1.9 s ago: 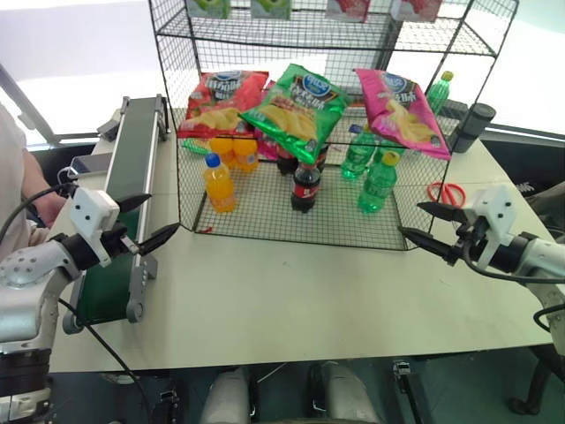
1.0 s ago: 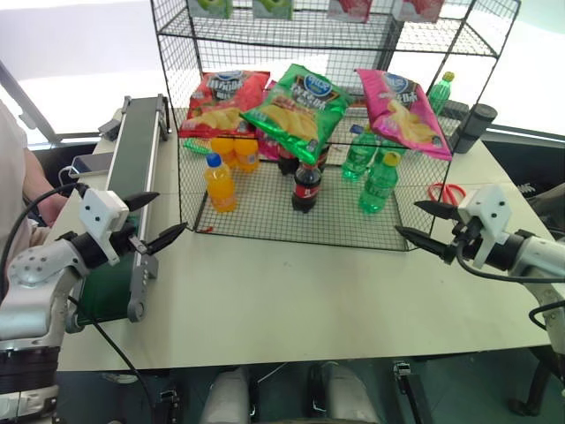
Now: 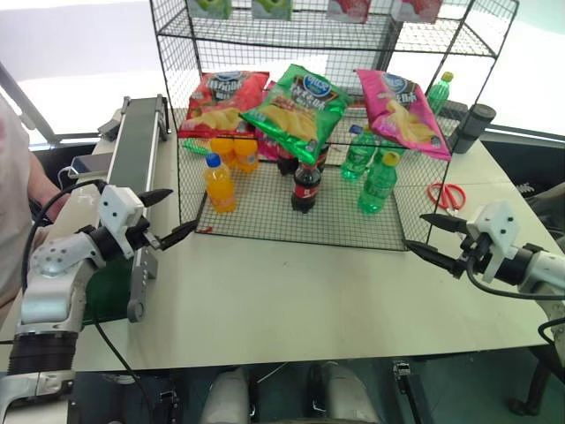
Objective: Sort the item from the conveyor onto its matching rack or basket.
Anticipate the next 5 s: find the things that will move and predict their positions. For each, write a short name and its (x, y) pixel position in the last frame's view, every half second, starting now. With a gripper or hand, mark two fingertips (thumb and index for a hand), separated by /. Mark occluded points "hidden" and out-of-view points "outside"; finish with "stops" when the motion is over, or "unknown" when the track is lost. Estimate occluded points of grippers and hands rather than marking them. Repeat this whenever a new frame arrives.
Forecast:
pink chip bag: (403, 113) (403, 113) (403, 113) (404, 112) (304, 102) (167, 85) (155, 102) (144, 118) (139, 132) (136, 146) (132, 160)
left gripper: (173, 190)/(198, 221) (176, 188)/(200, 218) (182, 189)/(207, 219) (185, 189)/(210, 219) (191, 187)/(214, 217) (193, 184)/(216, 214) (190, 188)/(215, 217) (188, 193)/(214, 219) (160, 199)/(187, 229) (116, 211)/(144, 244) (85, 215)/(112, 251)
right gripper: (419, 216)/(403, 241) (420, 217)/(404, 243) (425, 217)/(407, 241) (428, 218)/(410, 243) (426, 215)/(408, 240) (421, 209)/(403, 235) (416, 207)/(398, 233) (411, 205)/(394, 230) (383, 207)/(369, 236) (342, 213)/(334, 250) (315, 218)/(311, 259)
human hand: (71, 198)/(57, 223) (323, 94)/(336, 72) (370, 93)/(379, 73) (373, 89)/(385, 75) (272, 57)/(280, 37) (123, 38)/(124, 22) (143, 70)/(147, 67) (162, 103)/(170, 112) (134, 133)/(140, 149) (93, 175)/(88, 198) (69, 200)/(57, 227)

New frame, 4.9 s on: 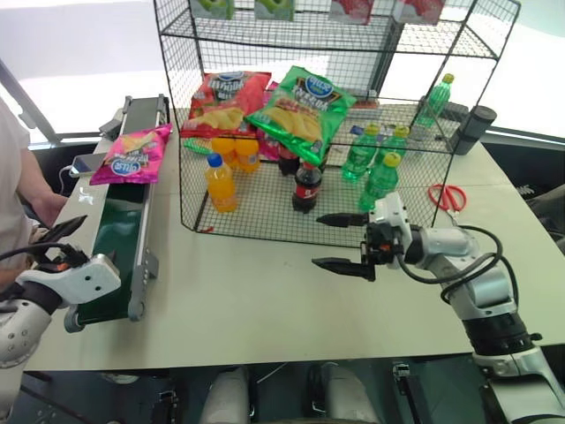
pink chip bag: (133, 156) (129, 174) (125, 194) (122, 216) (122, 226) (154, 228) (186, 229) (234, 228) (257, 226) (307, 211) (386, 152)
left gripper: (87, 216)/(116, 252) (77, 211)/(96, 250) (84, 217)/(98, 249) (88, 220)/(94, 242) (109, 231)/(109, 238) (147, 240)/(144, 247) (184, 249)/(179, 256) (225, 246)/(222, 252) (241, 241)/(243, 245) (244, 231)/(252, 242) (242, 204)/(258, 229)
right gripper: (315, 219)/(312, 261) (313, 214)/(307, 254) (314, 213)/(308, 254) (315, 213)/(309, 253) (314, 209)/(307, 250) (315, 217)/(311, 253) (316, 225)/(314, 256) (314, 228)/(314, 248) (312, 242)/(309, 252) (338, 240)/(334, 244) (402, 188)/(400, 193)

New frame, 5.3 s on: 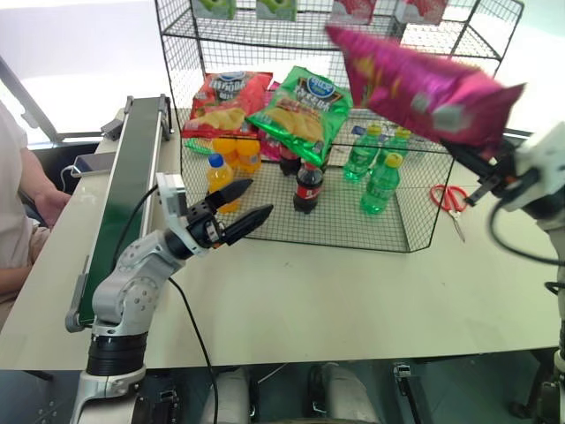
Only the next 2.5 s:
pink chip bag: (426, 93) (399, 102) (399, 98) stops
left gripper: (252, 180)/(274, 205) (258, 185)/(280, 210) (258, 190)/(282, 216) (260, 196)/(284, 222) (263, 197)/(287, 226) (260, 199)/(285, 227)
right gripper: (435, 132)/(435, 140) (440, 105)/(439, 114) (422, 115)/(418, 122) (407, 125)/(401, 131) (409, 119)/(403, 125) (413, 107)/(389, 137)

